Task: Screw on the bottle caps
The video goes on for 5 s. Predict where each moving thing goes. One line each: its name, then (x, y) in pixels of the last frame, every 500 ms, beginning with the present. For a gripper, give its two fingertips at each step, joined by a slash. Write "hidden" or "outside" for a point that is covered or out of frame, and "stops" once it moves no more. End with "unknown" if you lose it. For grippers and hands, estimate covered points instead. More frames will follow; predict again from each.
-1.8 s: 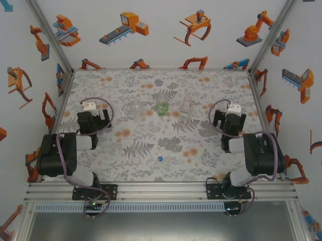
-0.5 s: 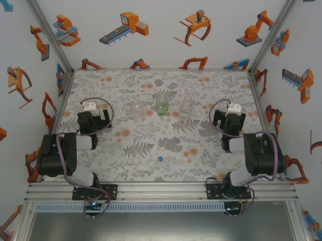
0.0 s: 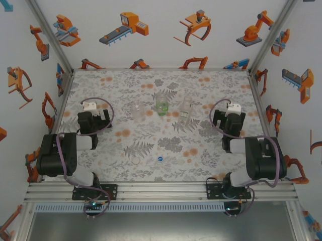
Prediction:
clear bottle with green-white label: (186, 111) (186, 111) (186, 111) (186, 111) (186, 111) (186, 111) (186, 111) (187, 109) (183, 107) (165, 113) (158, 113)
robot's left gripper: (92, 113)/(108, 112) (88, 108)/(105, 105) (91, 97)/(109, 94) (100, 98)/(116, 100) (96, 100)/(114, 103) (97, 101)/(114, 103) (97, 101)/(115, 103) (106, 102)/(121, 106) (116, 101)/(127, 111) (123, 104)/(129, 121) (134, 112)/(135, 132)
robot's right gripper: (219, 112)/(236, 114) (211, 108)/(228, 106) (196, 114)/(207, 106) (189, 107)/(198, 98) (179, 105)/(186, 96) (179, 104)/(185, 96) (179, 106)/(185, 99) (182, 102)/(188, 96) (174, 104)/(180, 96) (154, 114)/(158, 103) (137, 115)/(138, 103)

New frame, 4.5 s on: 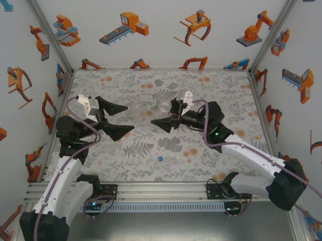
clear bottle with green-white label: (165, 113) (158, 113) (152, 113) (148, 113) (151, 113) (151, 114) (150, 114) (150, 113) (150, 111) (146, 108) (134, 104)
robot's left gripper: (124, 104)/(129, 122) (134, 112)/(135, 132) (146, 106)/(145, 129) (153, 105)/(150, 128) (156, 105)/(153, 129) (160, 109)/(156, 126) (160, 115)/(158, 126) (154, 112)/(155, 123) (147, 109)/(151, 119) (139, 106)/(144, 115) (129, 105)/(135, 114)
robot's right gripper: (154, 114)/(158, 103) (137, 116)/(138, 103) (138, 117)/(138, 103) (143, 118)/(143, 102) (145, 120)/(146, 103) (146, 118)/(149, 102) (150, 120)/(154, 103) (165, 114)/(174, 98) (164, 108)/(173, 99) (175, 113)/(185, 110) (171, 130)/(181, 128)

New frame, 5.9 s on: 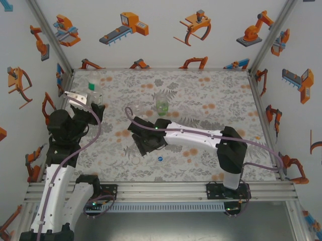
clear bottle with green-white label: (95, 93) (94, 92) (94, 92) (95, 92) (95, 92) (95, 92) (95, 92) (84, 92) (84, 92) (88, 92) (95, 95)
robot's left gripper: (93, 96)/(102, 99) (91, 96)/(101, 99) (92, 96)/(101, 99) (93, 96)/(102, 99) (93, 96)/(103, 99) (93, 96)/(103, 99) (93, 96)/(103, 99) (81, 97)/(91, 98) (79, 97)/(90, 98) (80, 97)/(91, 98) (93, 98)/(103, 100)
robot's right gripper: (140, 145)/(149, 140) (128, 152)/(137, 146) (127, 154)/(136, 149) (126, 156)/(134, 151) (127, 157)/(135, 152) (127, 156)/(135, 152) (127, 156)/(135, 152) (127, 156)/(135, 152) (127, 157)/(134, 152) (128, 156)/(134, 152) (132, 149)/(139, 145)

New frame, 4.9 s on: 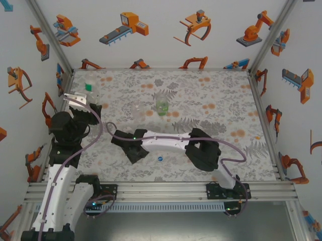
clear bottle with green-white label: (91, 92) (112, 106) (132, 121) (146, 132) (149, 137) (149, 138) (149, 138) (149, 138) (149, 139) (149, 141) (148, 142)
translucent white cap: (137, 159) (151, 147) (165, 134) (173, 129) (171, 133) (166, 135) (165, 136) (165, 136) (166, 137) (165, 139) (164, 140)
robot's left gripper: (89, 97)/(99, 99) (115, 101)/(122, 106) (136, 117)/(140, 125) (146, 133)/(146, 143) (147, 136)/(147, 145) (147, 137)/(147, 146) (147, 137)/(147, 147) (147, 137)/(147, 147) (148, 138)/(147, 148) (148, 139)/(147, 149) (147, 142)/(146, 152)
robot's right gripper: (131, 154)/(137, 149) (153, 122)/(160, 119) (168, 116)/(174, 112) (168, 133)/(170, 123) (167, 136)/(167, 125) (162, 139)/(162, 128) (161, 140)/(160, 129) (161, 140)/(160, 129) (161, 141)/(160, 130) (160, 144)/(158, 133) (160, 148)/(157, 137)

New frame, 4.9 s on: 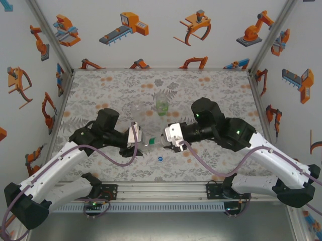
clear bottle with green-white label: (148, 143) (147, 142) (145, 138) (144, 132) (145, 133) (146, 134) (146, 135) (147, 137) (148, 139) (148, 140) (147, 136)
translucent white cap: (165, 141) (163, 139) (160, 134) (157, 125) (159, 127) (160, 130) (162, 131) (162, 134) (163, 137) (163, 137) (161, 133)
robot's left gripper: (147, 142)/(146, 152) (146, 140)/(145, 150) (142, 135)/(143, 145) (139, 130)/(141, 139) (142, 131)/(143, 141) (143, 131)/(144, 141) (145, 133)/(146, 144) (147, 137)/(147, 148) (147, 138)/(147, 148) (147, 138)/(147, 149) (144, 134)/(145, 144)
robot's right gripper: (160, 148)/(157, 137) (158, 144)/(156, 133) (154, 132)/(157, 123) (157, 115)/(162, 116) (156, 114)/(163, 115) (161, 110)/(171, 108) (163, 133)/(169, 117) (161, 147)/(160, 129) (159, 145)/(159, 130) (158, 143)/(158, 132) (155, 133)/(158, 123)

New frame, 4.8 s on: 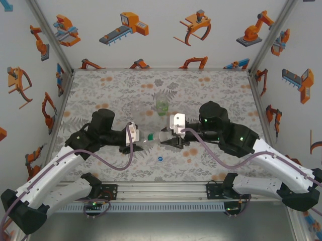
clear bottle with green-white label: (148, 139) (145, 132) (144, 129) (145, 131) (147, 136) (148, 140) (148, 141) (148, 141) (148, 140) (147, 137) (145, 133)
translucent white cap: (163, 137) (159, 127) (158, 123) (159, 125) (162, 132) (163, 138) (163, 139) (163, 139) (162, 138) (161, 134) (160, 129)
robot's left gripper: (147, 137)/(146, 147) (141, 128)/(143, 138) (139, 126)/(141, 135) (140, 126)/(143, 136) (145, 134)/(146, 144) (147, 139)/(147, 149) (147, 139)/(147, 150) (147, 140)/(147, 150) (147, 139)/(146, 149) (142, 132)/(143, 142) (140, 128)/(142, 138)
robot's right gripper: (158, 139)/(158, 129) (156, 121)/(161, 115) (158, 111)/(164, 112) (163, 108)/(170, 108) (163, 126)/(168, 115) (162, 146)/(161, 128) (158, 145)/(157, 131) (158, 145)/(157, 132) (157, 142)/(157, 132) (154, 129)/(157, 120) (157, 114)/(163, 112)

